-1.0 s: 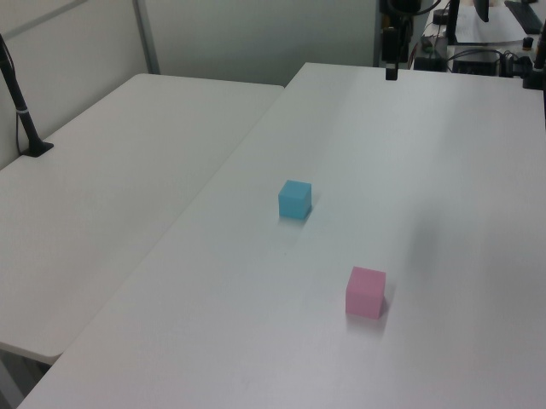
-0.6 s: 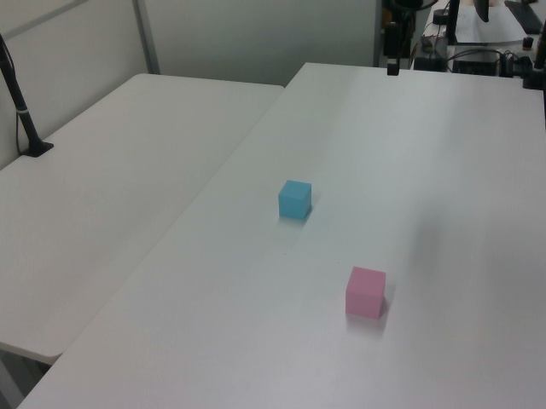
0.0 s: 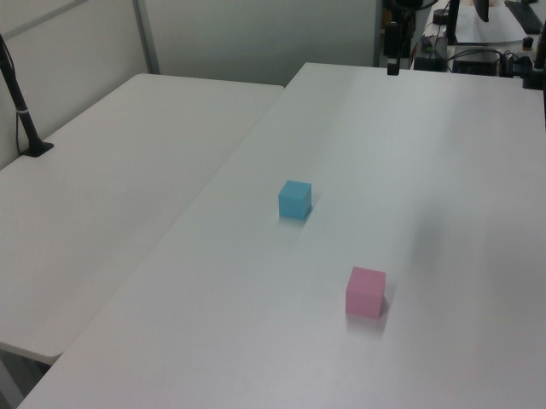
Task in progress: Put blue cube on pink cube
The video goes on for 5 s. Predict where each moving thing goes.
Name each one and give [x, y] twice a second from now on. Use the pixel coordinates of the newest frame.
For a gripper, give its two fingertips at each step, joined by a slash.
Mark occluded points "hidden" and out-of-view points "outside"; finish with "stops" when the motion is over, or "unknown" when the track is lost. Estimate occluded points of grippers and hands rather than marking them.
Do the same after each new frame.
blue cube: [295, 199] [295, 199] [295, 199] [295, 199] [295, 199] [295, 199] [295, 199] [300, 178] [311, 140] [314, 123] [316, 141]
gripper: [404, 59]/[393, 75] [392, 69]/[381, 85] [351, 90]/[340, 108] [318, 145]/[305, 164] [311, 179]/[299, 200] [305, 187]/[291, 208] [300, 196]/[291, 211] [297, 179]/[287, 193] [315, 137]/[305, 150] [323, 110]/[313, 123] [316, 139]/[304, 152]

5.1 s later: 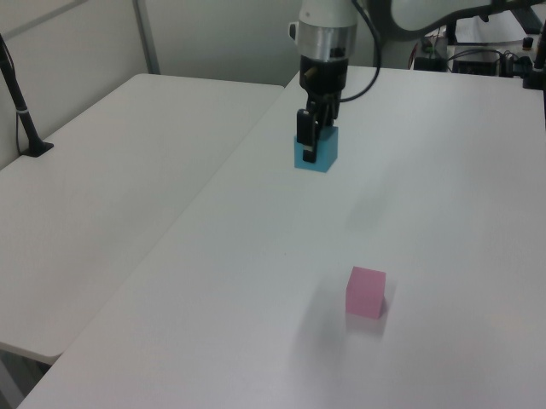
blue cube: [317, 147] [372, 180] [373, 233] [371, 259] [365, 263] stops
gripper: [321, 146]/[309, 160] [376, 177]/[367, 197] [378, 234]/[370, 256] [372, 253]/[365, 275] [366, 258]/[360, 280] [371, 252]/[363, 285] [373, 245]/[365, 278] [387, 182]/[376, 215] [409, 106]/[403, 135] [410, 54]/[403, 73] [424, 31]/[414, 47]

